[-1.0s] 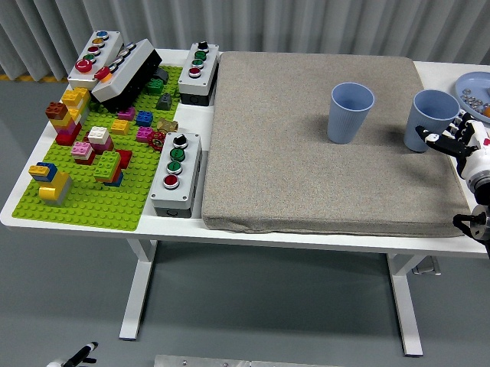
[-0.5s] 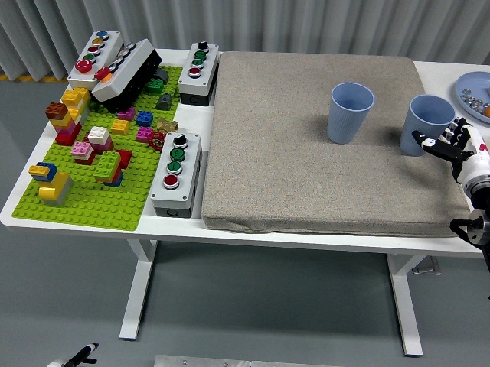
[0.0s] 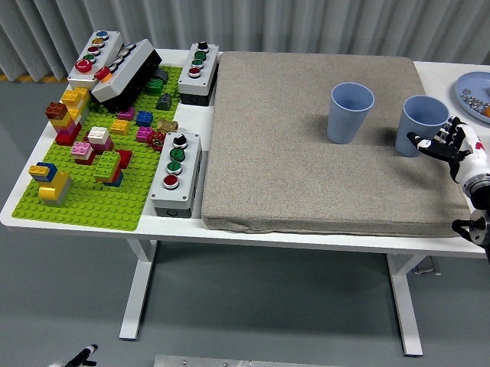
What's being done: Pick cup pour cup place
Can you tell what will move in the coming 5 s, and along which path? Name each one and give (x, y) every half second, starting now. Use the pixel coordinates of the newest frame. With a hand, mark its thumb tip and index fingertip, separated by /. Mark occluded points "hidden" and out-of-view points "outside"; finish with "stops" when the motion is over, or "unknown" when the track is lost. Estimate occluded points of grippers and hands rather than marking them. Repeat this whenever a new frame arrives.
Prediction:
right robot hand: (409, 135)/(436, 113) (410, 134)/(439, 109) (410, 133)/(442, 104) (410, 132)/(444, 102) (413, 140)/(448, 110) (425, 141)/(459, 106) (442, 117)/(476, 80) (467, 71)/(488, 45) (486, 45)/(488, 27) outside outside

